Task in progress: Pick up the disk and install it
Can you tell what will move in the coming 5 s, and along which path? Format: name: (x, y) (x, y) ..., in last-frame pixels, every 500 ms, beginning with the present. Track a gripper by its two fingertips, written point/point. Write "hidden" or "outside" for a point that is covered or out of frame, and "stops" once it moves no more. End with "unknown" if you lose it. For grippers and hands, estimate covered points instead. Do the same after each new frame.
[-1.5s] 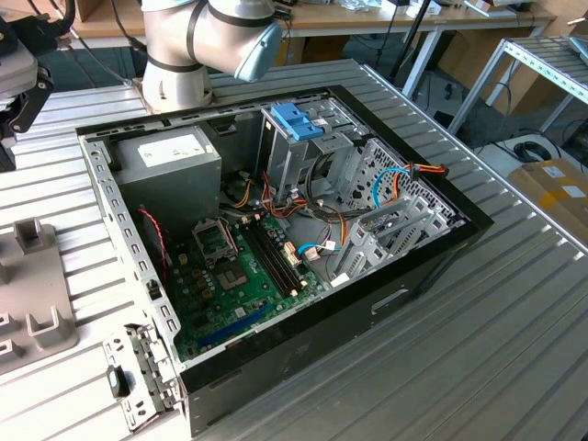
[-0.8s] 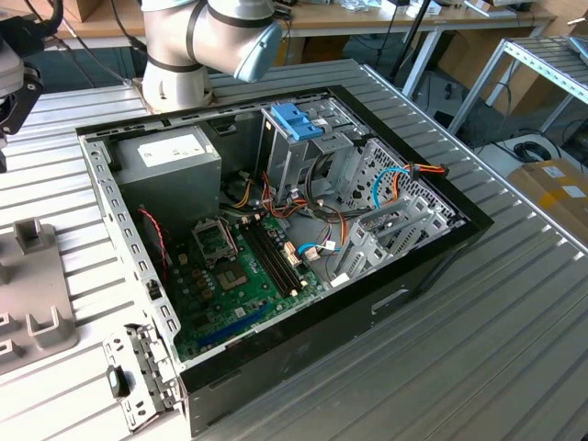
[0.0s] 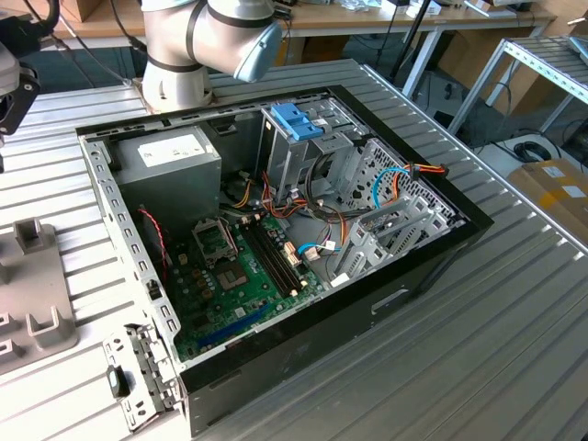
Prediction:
gripper: (3, 177)/(3, 177) (2, 177)/(2, 177) (1, 177)/(0, 177) outside outside outside outside outside outside stops

